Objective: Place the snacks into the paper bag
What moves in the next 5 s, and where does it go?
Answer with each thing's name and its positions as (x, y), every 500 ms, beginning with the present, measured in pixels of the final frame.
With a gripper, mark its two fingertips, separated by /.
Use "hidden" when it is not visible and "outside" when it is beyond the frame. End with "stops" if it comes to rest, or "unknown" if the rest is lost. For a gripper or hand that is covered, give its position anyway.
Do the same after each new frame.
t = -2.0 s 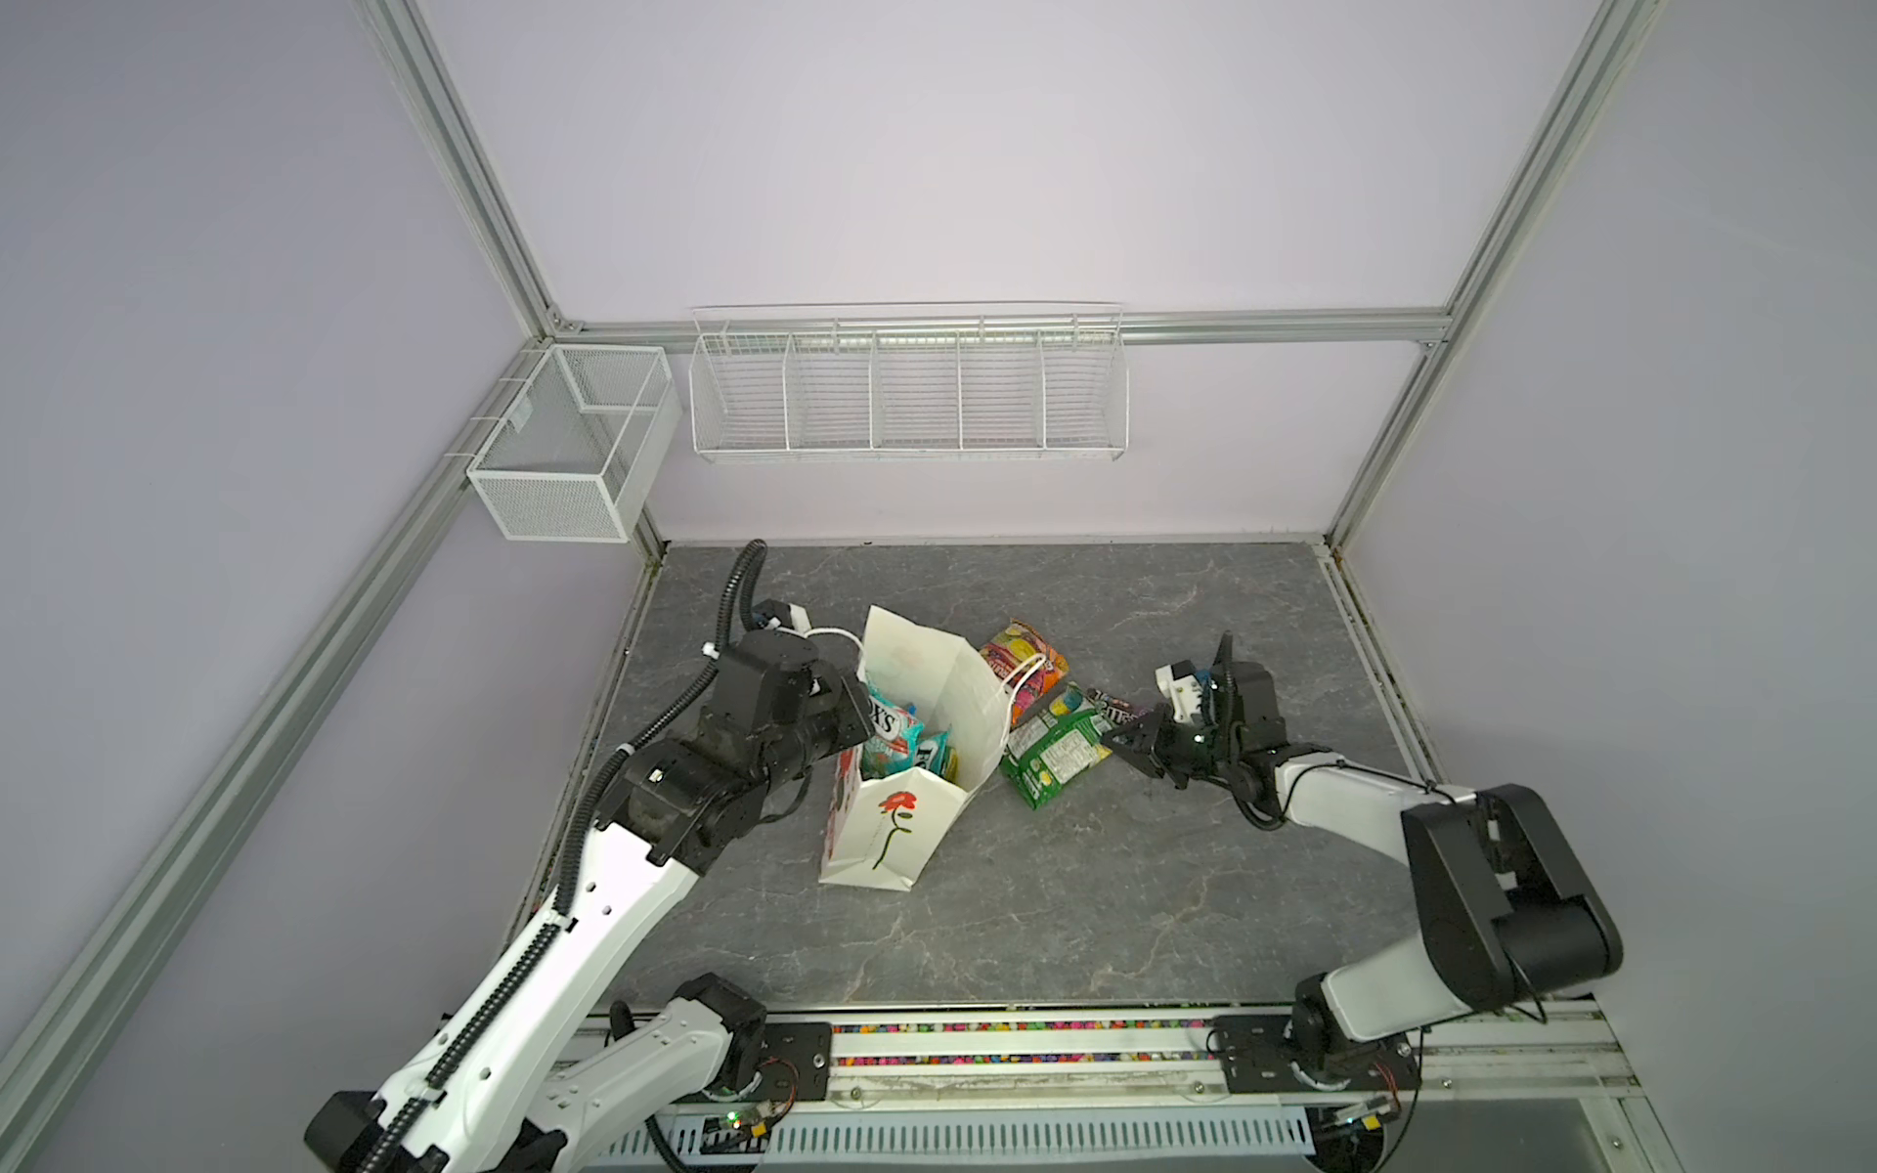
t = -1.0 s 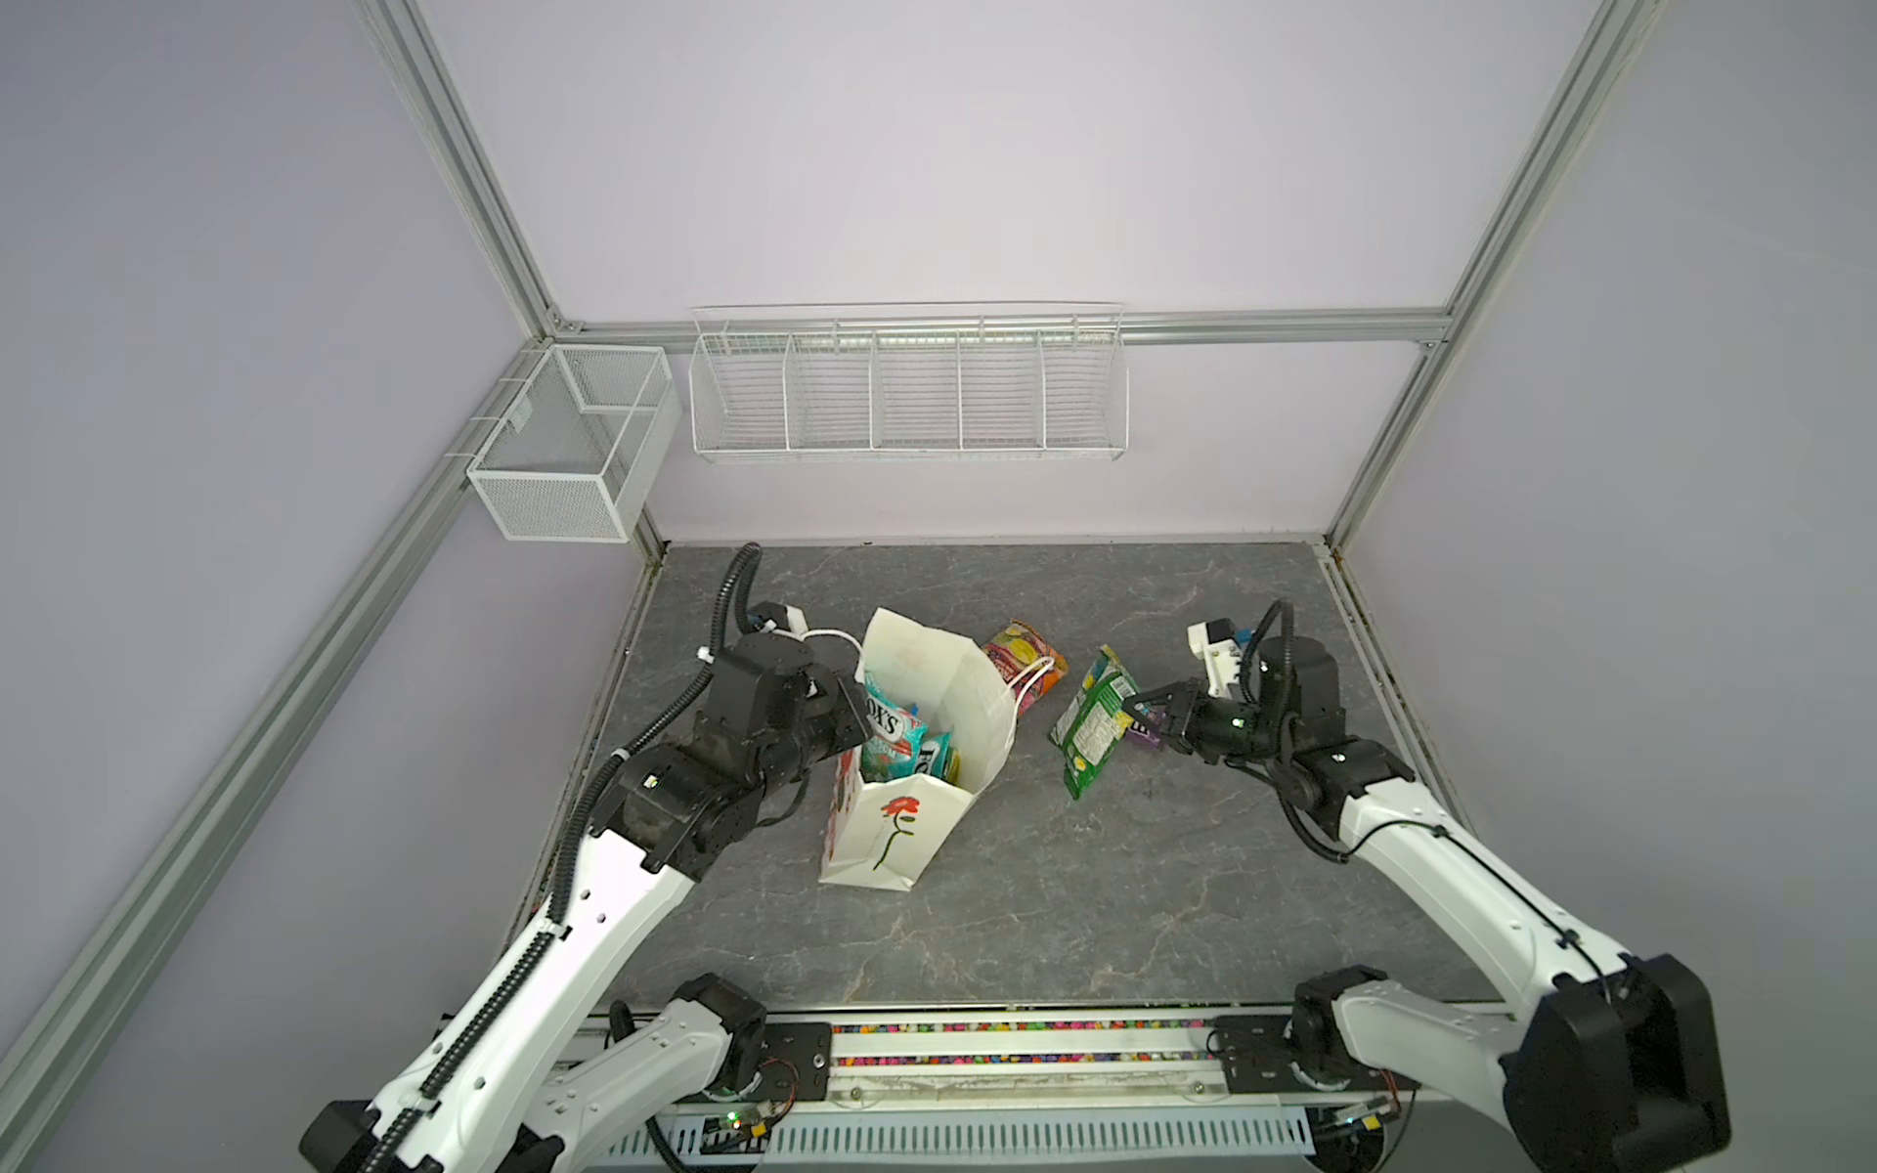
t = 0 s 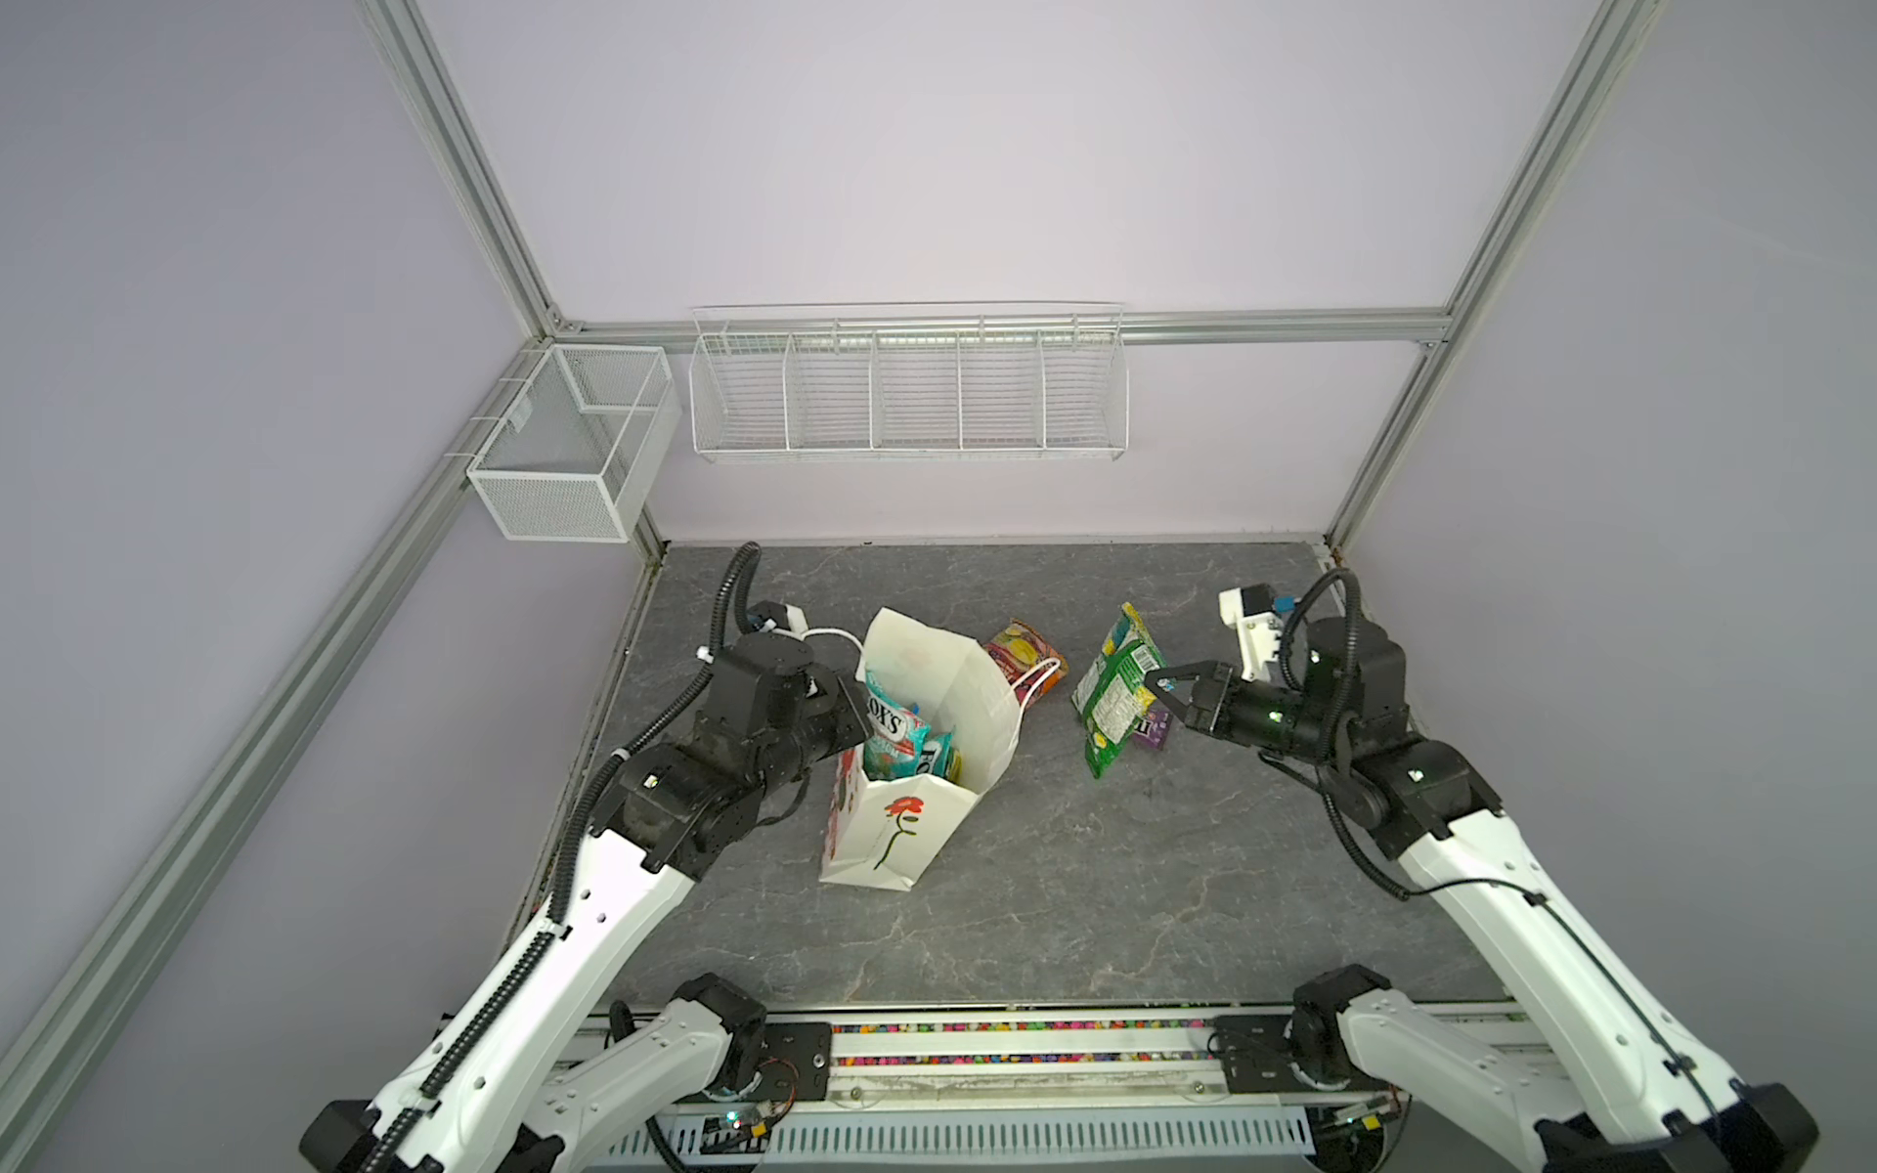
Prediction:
green snack bag: (1117, 689) (1117, 674) (1117, 654) (1117, 639) (1115, 636) (1109, 628) (1085, 628) (1050, 636) (1019, 642) (1001, 641) (984, 642)
robot's right gripper: (1144, 678)/(1147, 679) (1147, 665)/(1149, 666) (1148, 649)/(1150, 649) (1153, 640)/(1156, 640) (1149, 638)/(1151, 638) (1148, 630)/(1150, 629) (1127, 632)/(1128, 631) (1088, 639)/(1090, 638) (1055, 646)/(1057, 645) (1041, 639)/(1042, 638) (1017, 644)/(1019, 643)

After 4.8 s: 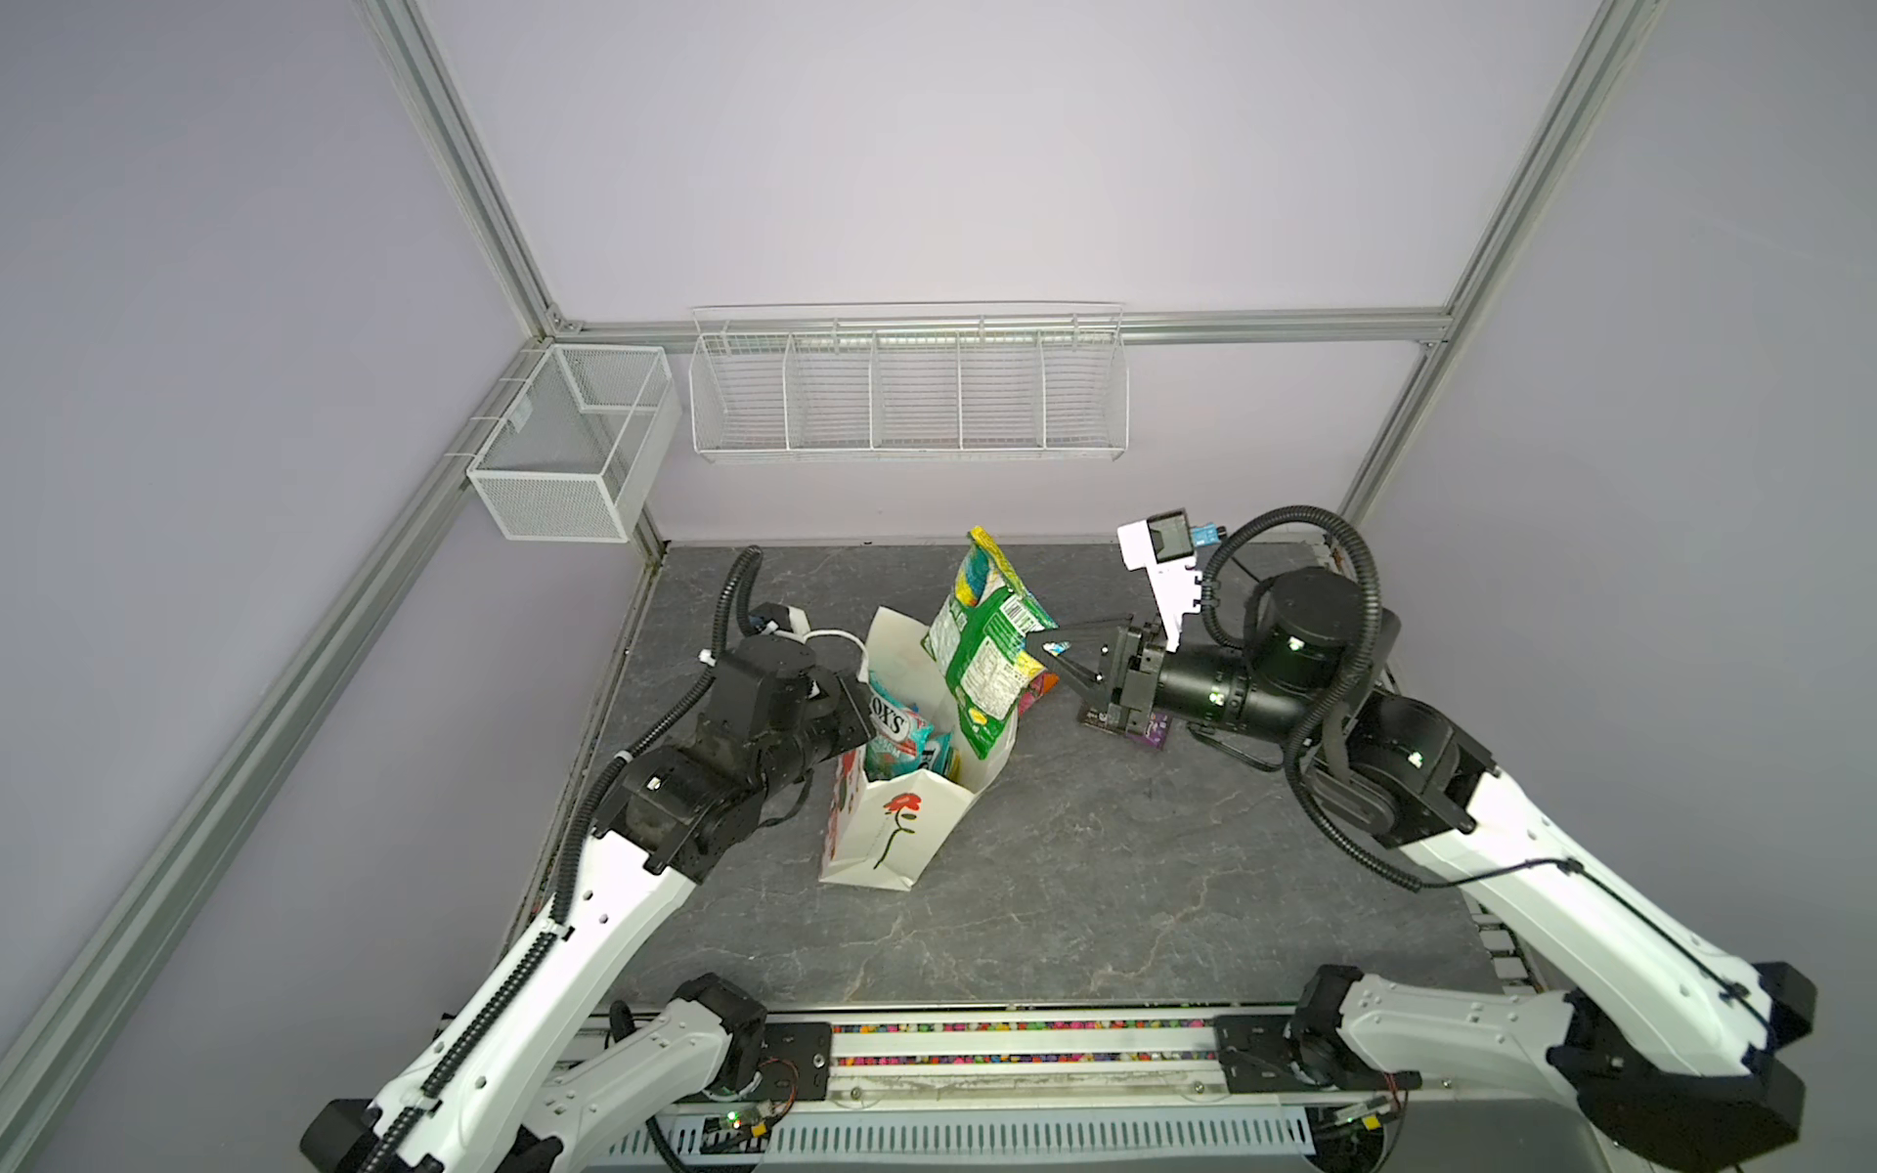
green snack bag: (988, 639) (975, 652) (957, 679) (946, 687) (935, 695) (921, 701) (912, 713) (905, 717) (903, 724) (900, 760) (897, 768)
robot's right gripper: (1025, 642)/(1027, 640) (1005, 648)/(1007, 646) (979, 670)/(981, 669) (964, 673)/(967, 672) (948, 677)/(950, 676) (931, 682)/(933, 681) (913, 697)/(916, 696) (899, 706)/(902, 705) (894, 711)/(900, 709) (889, 708)/(906, 702) (917, 699)/(946, 687)

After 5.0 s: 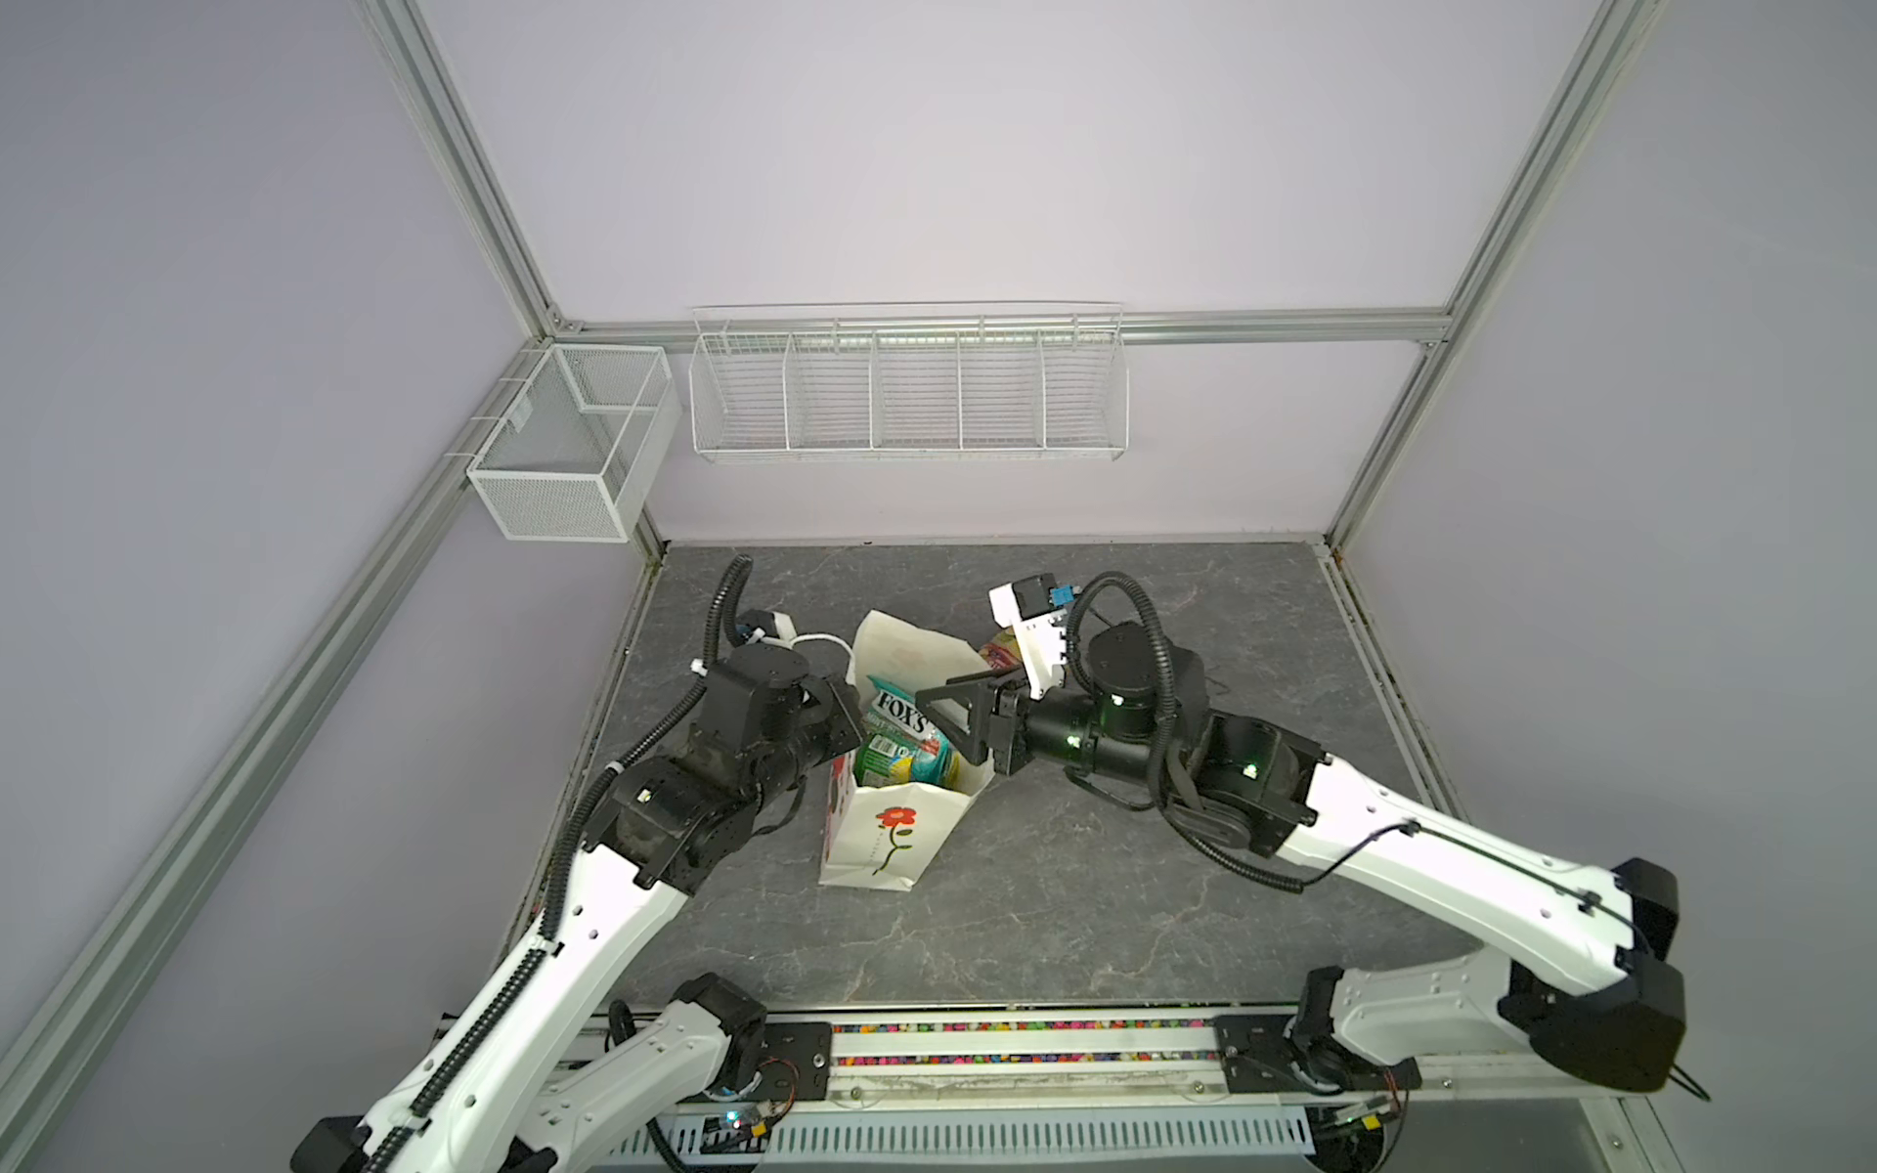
robot's right gripper: (917, 699)/(946, 687) (991, 667)/(1040, 654) (1057, 657)/(1113, 652) (1079, 656)/(1138, 656) (1096, 650)/(1154, 658) (1125, 652)/(1181, 667) (1146, 660)/(1197, 682) (1134, 692)/(1182, 706) (1146, 689)/(1189, 713) (1151, 698)/(1192, 732) (1154, 713)/(1187, 749)

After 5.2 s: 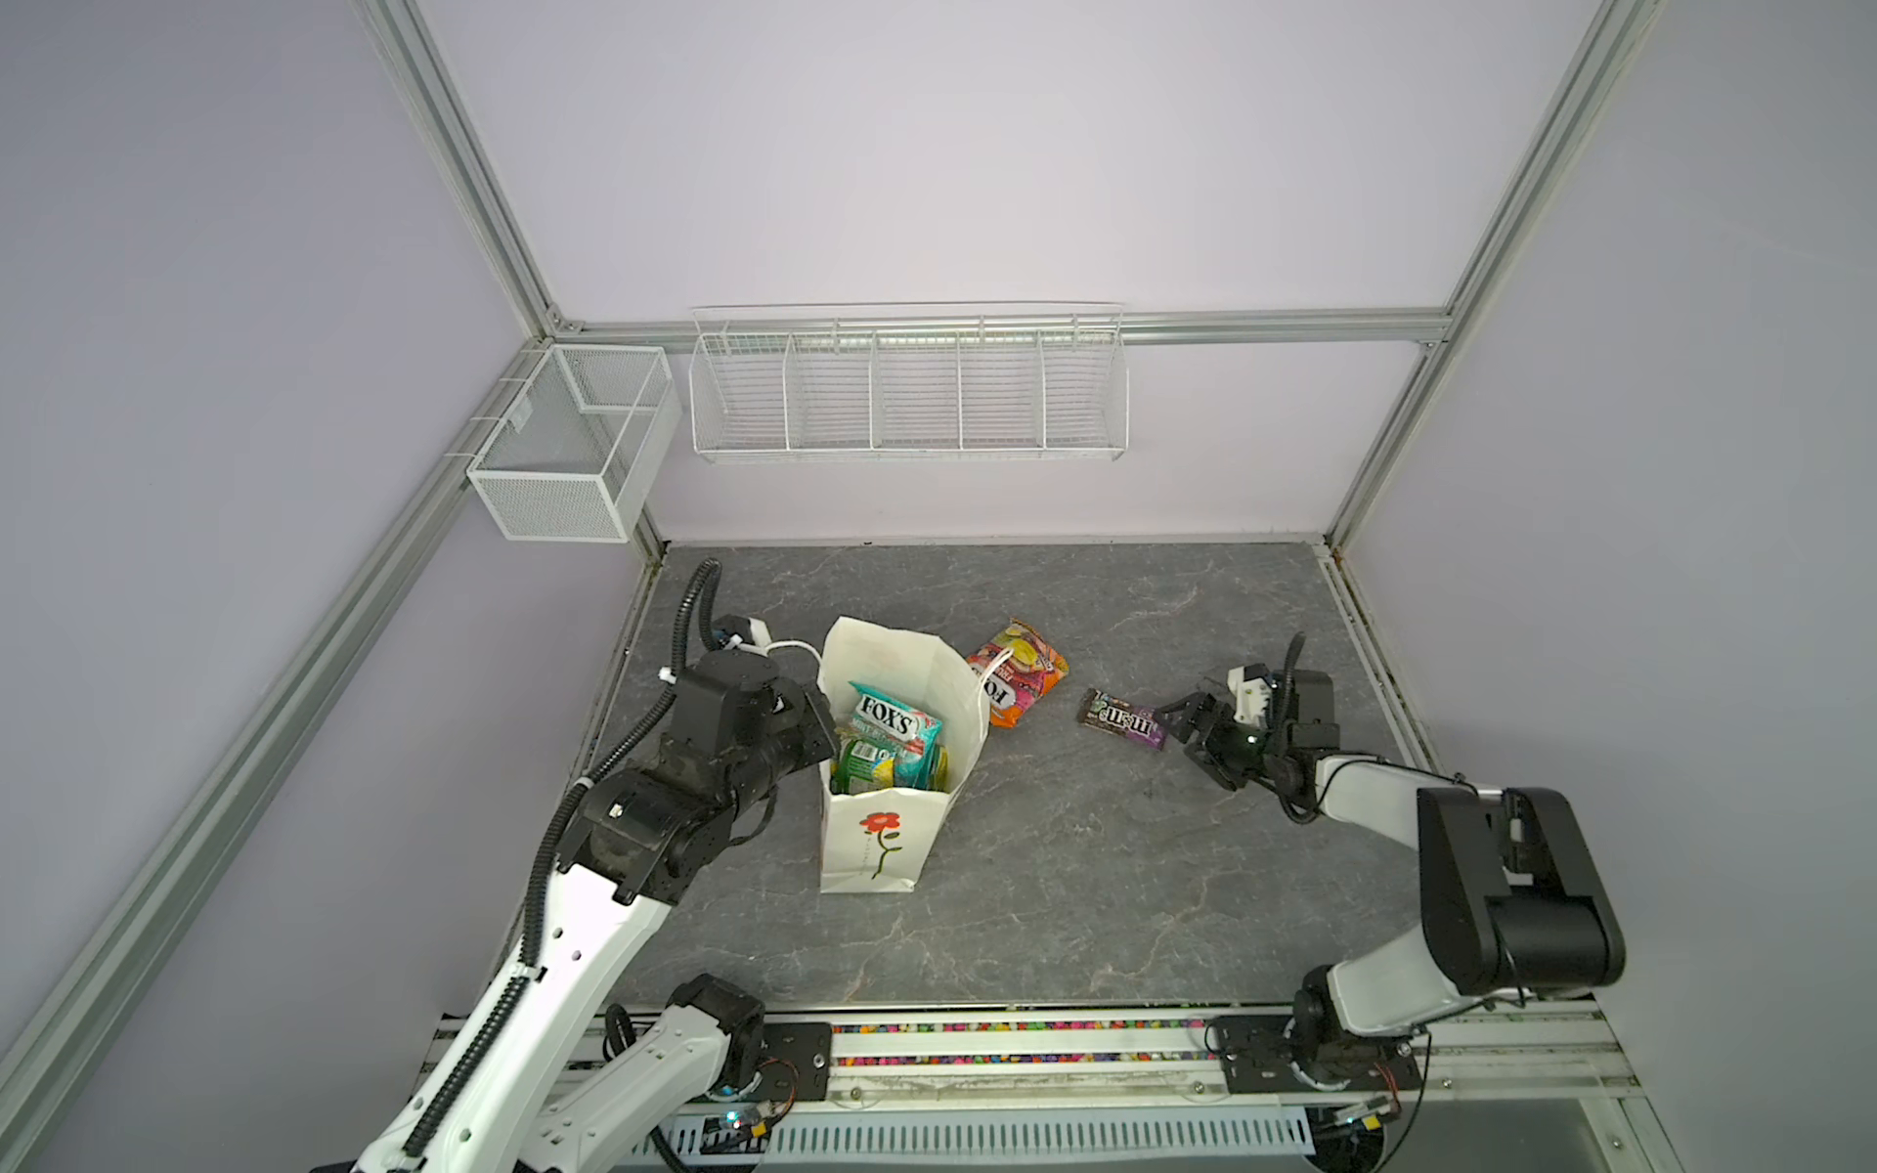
purple candy packet: (1123, 716) (1123, 716) (1123, 716) (1132, 716) (1135, 713) (1155, 706) (1153, 686) (1159, 663) (1160, 645) (1148, 628) (1119, 621)
robot's right gripper: (1154, 714)/(1184, 748) (1155, 728)/(1172, 747) (1151, 723)/(1161, 735) (1155, 735)/(1157, 738) (1160, 719)/(1162, 721) (1164, 700)/(1166, 702) (1165, 680)/(1167, 682) (1171, 660)/(1172, 661) (1177, 647)/(1178, 648) (1164, 630)/(1166, 631) (1143, 629)/(1144, 628)

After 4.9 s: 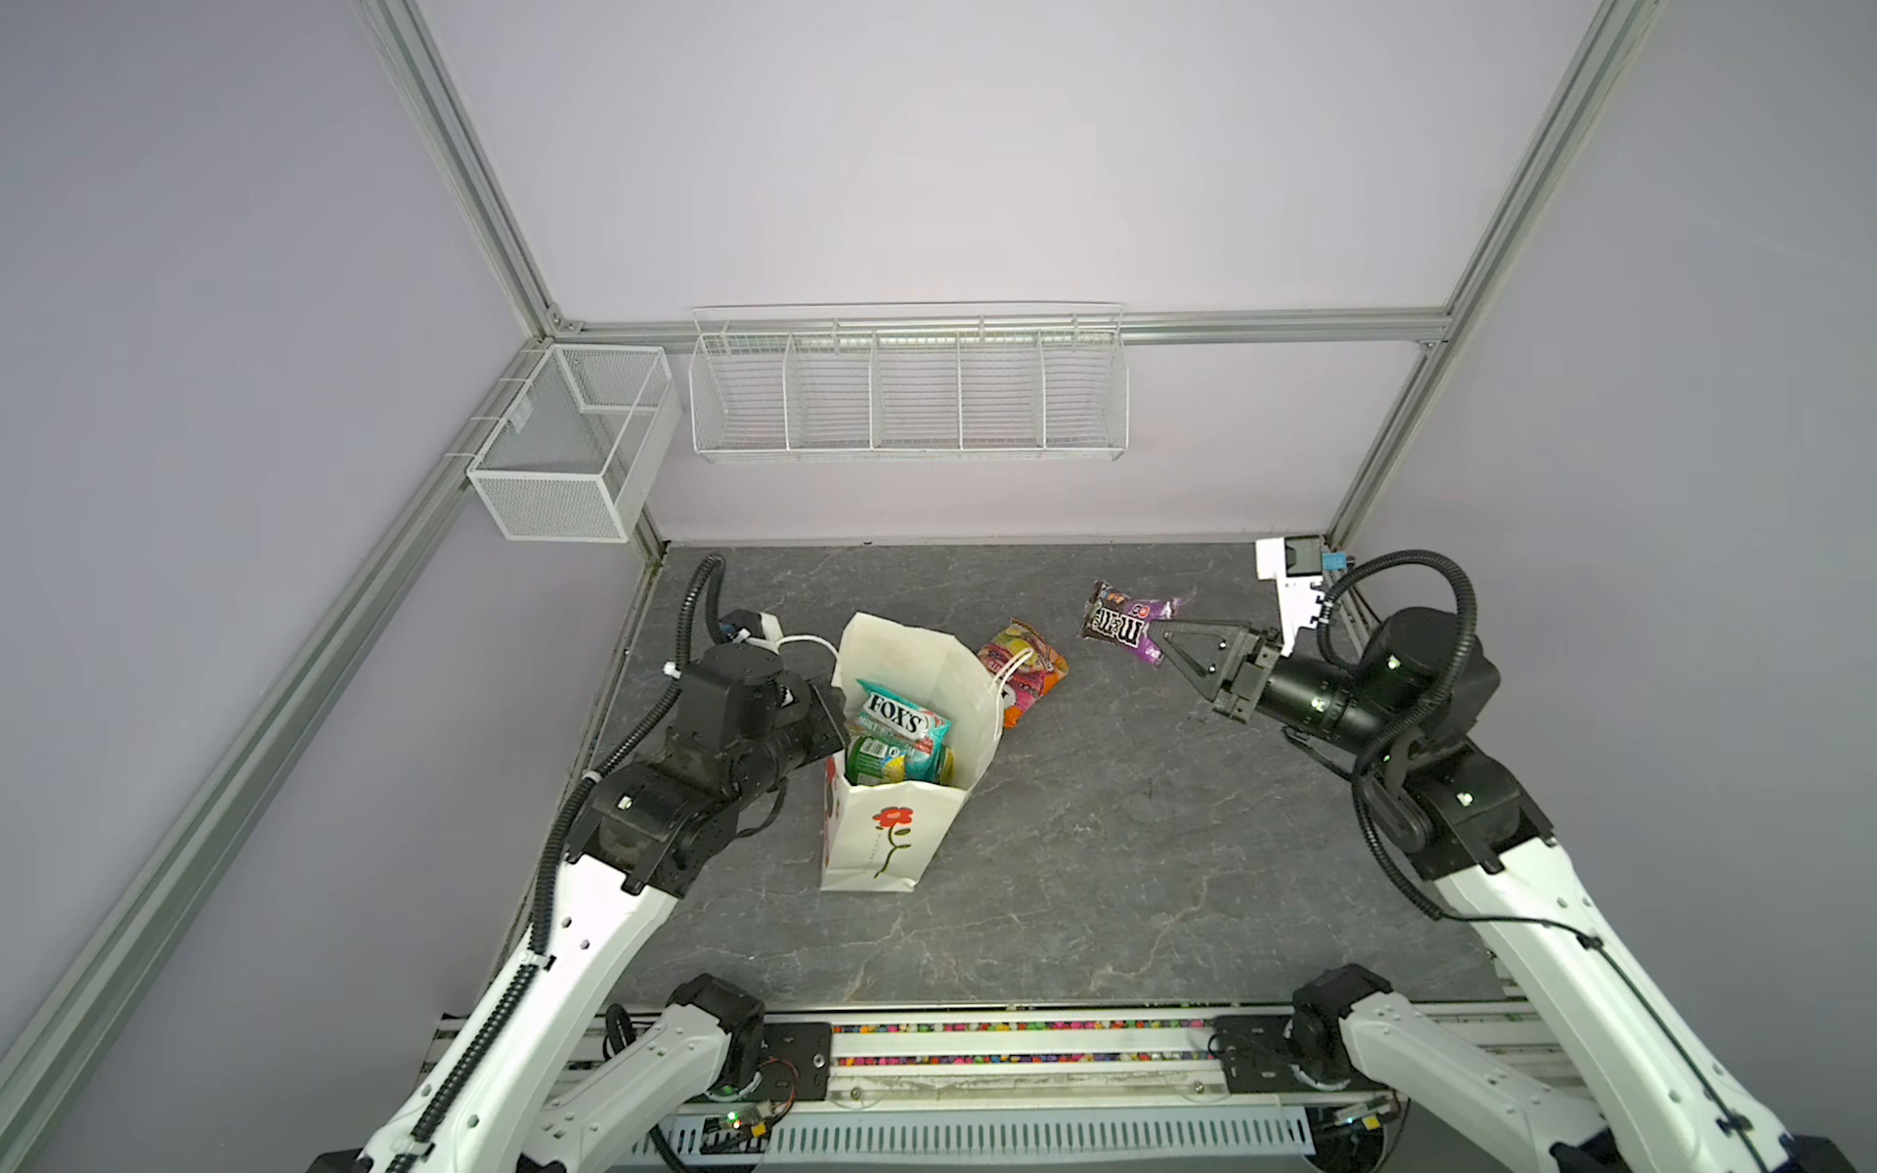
purple candy packet: (1129, 619) (1078, 629) (1027, 639) (971, 660) (924, 745) (908, 757) (892, 768) (886, 774) (877, 780) stops
robot's left gripper: (839, 696)/(841, 695) (840, 696)/(842, 695) (842, 696)/(844, 695) (842, 696)/(844, 695) (840, 696)/(842, 695) (837, 696)/(839, 696) (831, 699)/(833, 698) (821, 703)/(824, 702) (812, 709)/(814, 708) (804, 713)/(807, 713) (796, 719)/(800, 717)
robot's right gripper: (1147, 628)/(1148, 627) (1111, 637)/(1112, 635) (1051, 649)/(1053, 647) (985, 666)/(986, 664) (937, 681)/(948, 670) (929, 682)/(955, 658) (952, 674)/(989, 647) (1005, 636)/(1049, 619) (1009, 638)/(1056, 636) (1007, 648)/(1053, 657) (997, 667)/(1039, 683)

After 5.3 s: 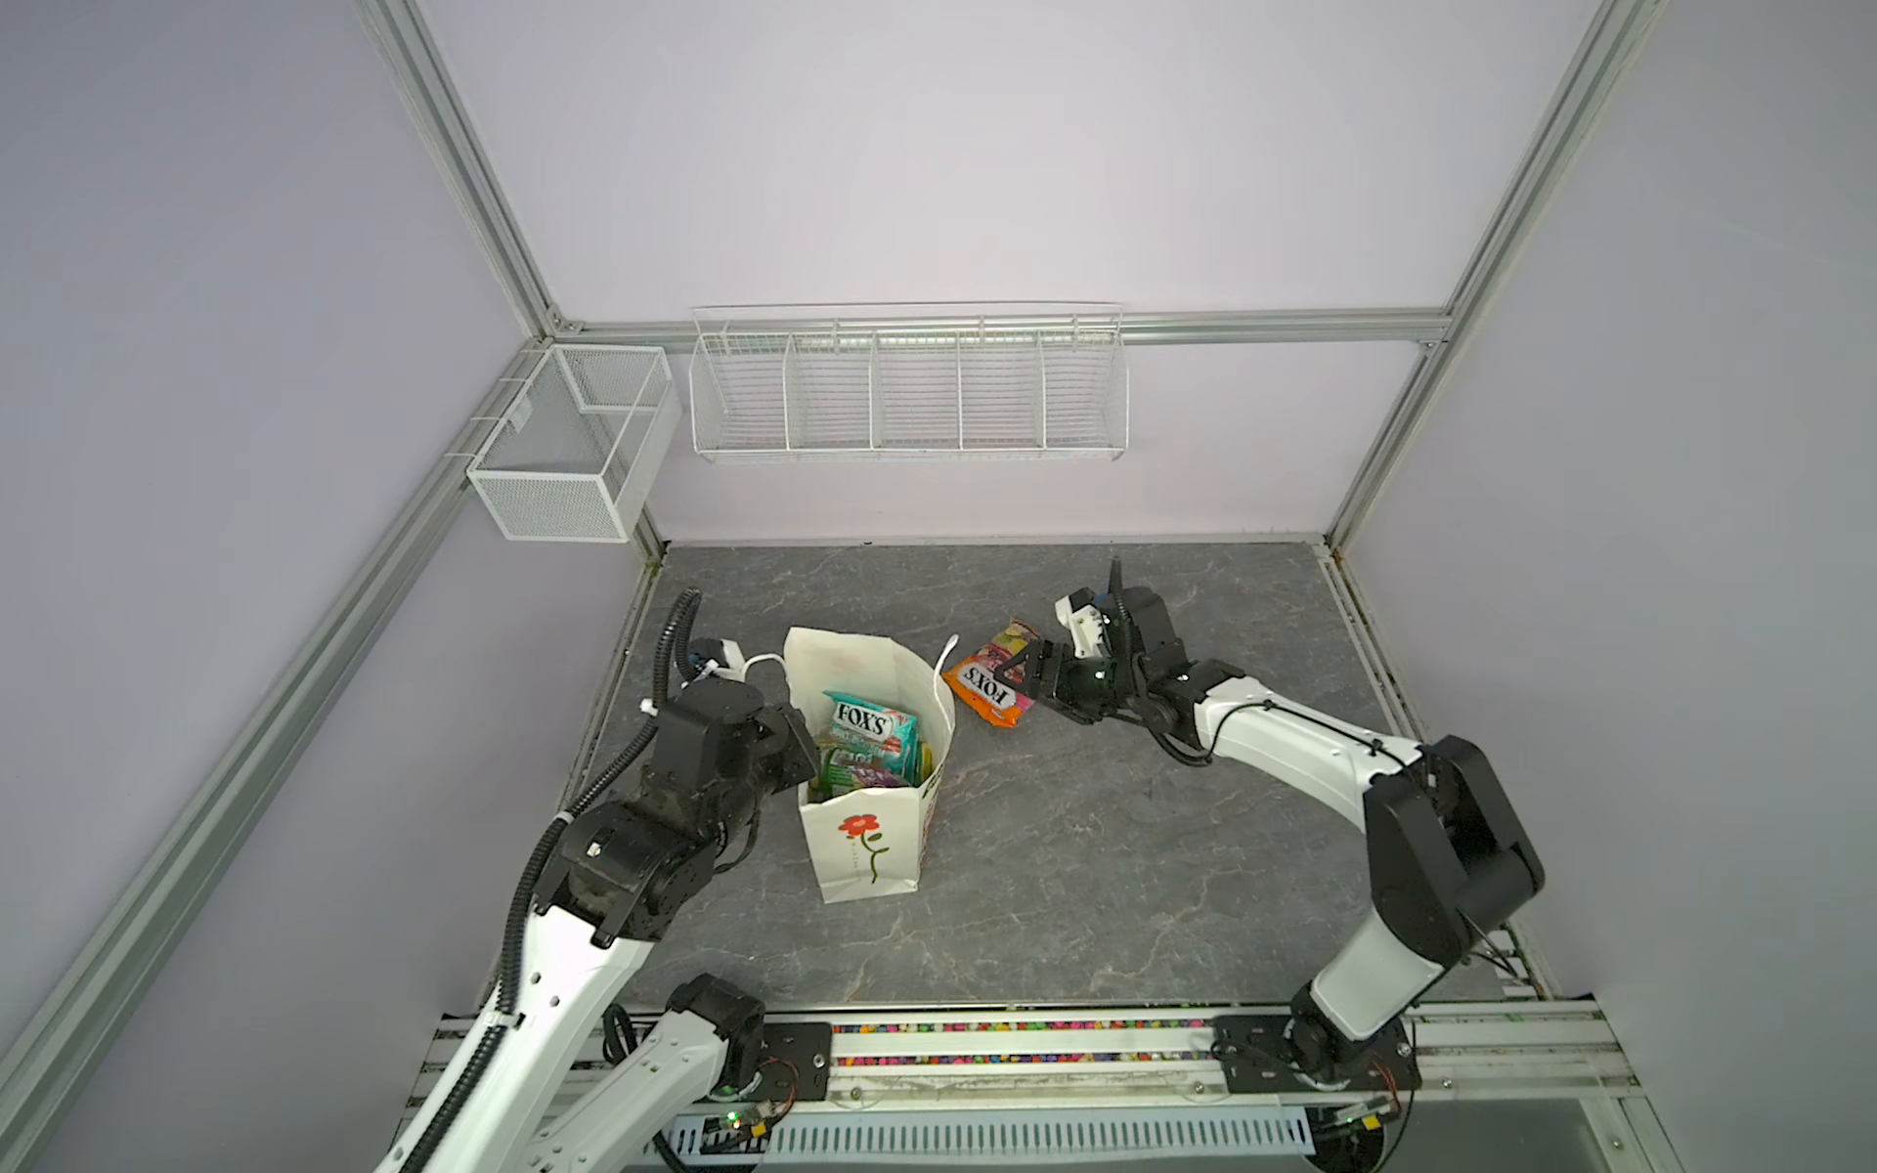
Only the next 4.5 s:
orange candy bag: (1000, 674) (1000, 674) (1000, 673) (1000, 672) (1000, 672) (1003, 673) (1017, 680) (1044, 695) (1048, 673) (1041, 654)
robot's left gripper: (792, 720)/(800, 717) (780, 727)/(795, 721) (764, 735)/(787, 725) (757, 735)/(785, 723) (755, 737)/(784, 725) (755, 737)/(783, 725) (761, 736)/(789, 724) (764, 733)/(792, 722) (770, 737)/(794, 727) (787, 733)/(797, 729)
robot's right gripper: (994, 674)/(1031, 693) (992, 692)/(1028, 714) (993, 711)/(1022, 732) (995, 716)/(1019, 733) (994, 715)/(1010, 726) (1000, 721)/(1002, 723) (1004, 693)/(1006, 695) (1010, 666)/(1013, 667) (1023, 652)/(1026, 653) (1025, 635)/(1029, 635)

